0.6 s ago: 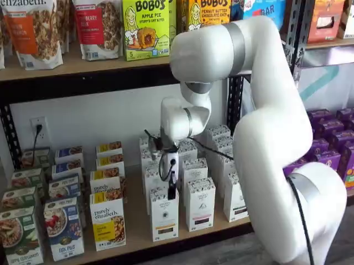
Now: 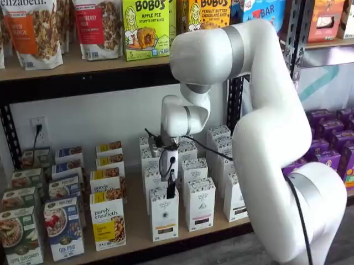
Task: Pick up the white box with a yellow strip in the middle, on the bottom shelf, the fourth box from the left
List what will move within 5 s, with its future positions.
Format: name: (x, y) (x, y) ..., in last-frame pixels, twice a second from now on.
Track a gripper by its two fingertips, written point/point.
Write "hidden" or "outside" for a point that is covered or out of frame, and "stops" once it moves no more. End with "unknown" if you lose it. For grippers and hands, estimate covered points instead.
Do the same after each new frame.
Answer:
gripper: (170, 196)/(165, 181) (165, 199)/(161, 183) (164, 201)/(159, 185) (166, 205)/(161, 189) (167, 207)/(162, 192) (168, 209)/(163, 193) (167, 209)/(163, 196) (167, 209)/(163, 197) (166, 208)/(164, 199) (168, 209)/(165, 200) (169, 211)/(166, 202)

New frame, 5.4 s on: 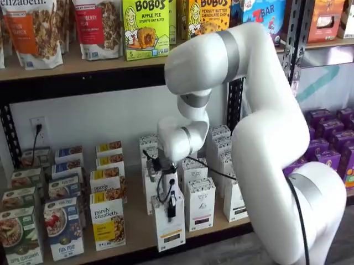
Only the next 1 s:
white box with yellow strip: (169, 222) (172, 222) (176, 217)
gripper: (171, 213)/(168, 203) (175, 212)/(171, 202) (179, 208)/(175, 197)

